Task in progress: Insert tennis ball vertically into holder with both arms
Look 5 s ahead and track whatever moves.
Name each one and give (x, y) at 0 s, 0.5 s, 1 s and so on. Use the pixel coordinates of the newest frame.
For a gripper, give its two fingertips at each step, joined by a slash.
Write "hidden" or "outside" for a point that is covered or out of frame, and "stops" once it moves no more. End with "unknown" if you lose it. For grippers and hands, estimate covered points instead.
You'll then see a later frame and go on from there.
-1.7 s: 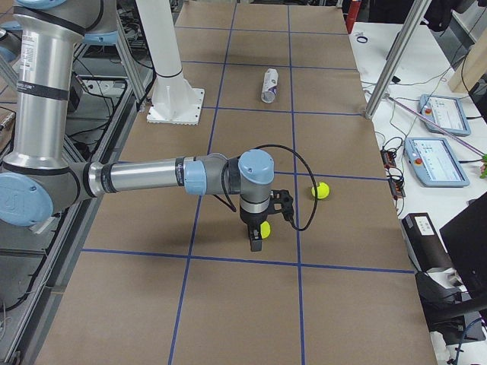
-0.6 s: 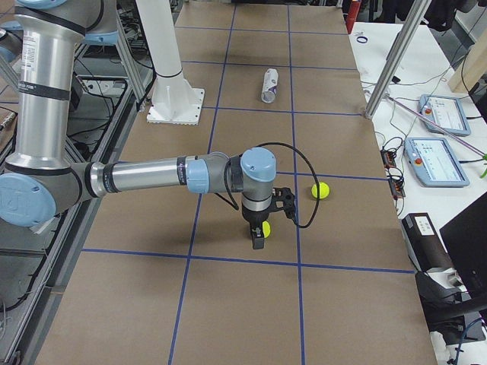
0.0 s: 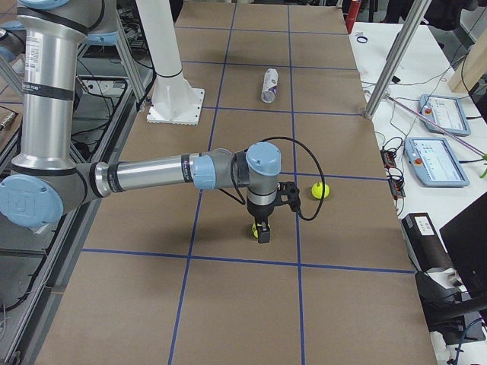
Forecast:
robot's left gripper: outside outside outside outside/(290, 4) (298, 18)/(287, 22) (293, 44)/(280, 46) (285, 61)/(270, 62) (283, 76)/(267, 78) (282, 83)/(265, 84) (277, 92)/(260, 92) (276, 95)/(260, 95)
robot's right gripper: (257, 216)/(262, 241) (258, 214)/(263, 238) (257, 215)/(263, 239) (257, 216)/(262, 240) (259, 214)/(265, 239) (262, 213)/(269, 237) (265, 218)/(273, 242) (264, 220)/(271, 245) (267, 216)/(272, 241) stops

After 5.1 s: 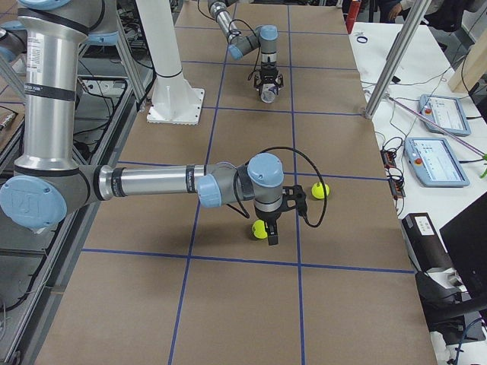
white tennis ball can: (269, 85) (269, 85) (269, 86) (269, 86) (269, 86) (269, 86) (269, 86) (270, 84) (270, 79) stops
robot's left gripper: (276, 95)/(260, 96) (273, 98)/(257, 98) (274, 100)/(258, 100) (274, 101)/(259, 101) (274, 101)/(260, 101) (275, 100)/(259, 100) (275, 100)/(260, 100) (276, 99)/(263, 99) (277, 93)/(263, 94) (278, 83)/(263, 84) (275, 67)/(258, 68)

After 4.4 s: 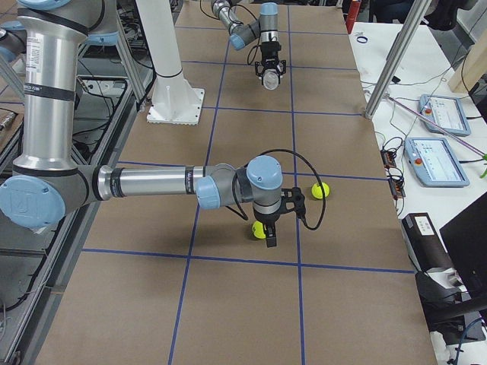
white tennis ball can: (270, 75) (270, 76) (269, 78) (269, 80) (269, 82) (270, 85) (268, 88) (266, 90) (264, 93) stops
robot's left gripper: (278, 85)/(263, 86) (275, 70)/(258, 70) (277, 60)/(260, 62) (279, 65)/(264, 65) (282, 67)/(268, 66) (283, 72)/(270, 71) (280, 77)/(268, 76) (278, 79)/(264, 78) stops

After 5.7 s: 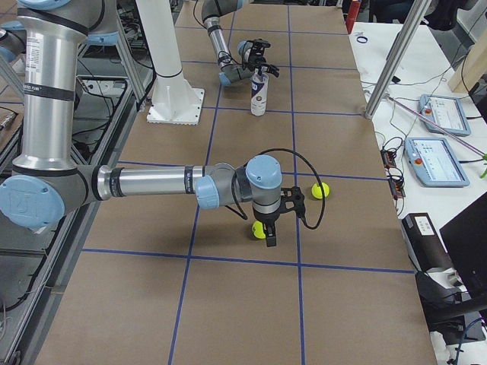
robot's left gripper: (277, 76)/(261, 74) (277, 70)/(261, 68) (280, 62)/(263, 62) (281, 64)/(263, 65) (271, 72)/(253, 71) (267, 76)/(249, 76) (268, 78)/(250, 77) (267, 80)/(249, 79) (265, 85)/(247, 85) stops

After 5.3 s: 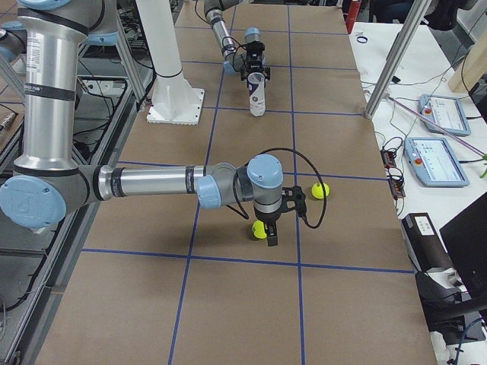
yellow tennis ball: (261, 230) (261, 230) (261, 230) (261, 230) (261, 230) (261, 229) (261, 228) (267, 196) (272, 163) (278, 131) (274, 90)
robot's right gripper: (267, 217)/(272, 242) (268, 216)/(272, 241) (273, 201)/(275, 224) (273, 197)/(273, 219) (269, 211)/(269, 232) (267, 213)/(267, 233) (265, 216)/(265, 237) (265, 220)/(265, 234) (270, 189)/(271, 203) (280, 128)/(280, 143) (281, 69)/(277, 83)

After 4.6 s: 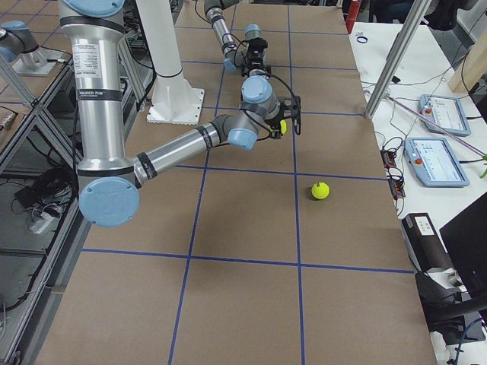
yellow tennis ball: (279, 127) (273, 86) (268, 57) (261, 60) (260, 62) (259, 64) (259, 65) (258, 67) (256, 68) hidden hidden
robot's right gripper: (281, 120)/(281, 135) (280, 64)/(276, 79) (270, 49)/(265, 62) (265, 55)/(260, 67) (264, 59)/(260, 71) (264, 60)/(259, 71) (263, 60)/(259, 72) (262, 61)/(257, 73) (261, 61)/(256, 74) (261, 58)/(255, 75) (266, 62)/(261, 78)

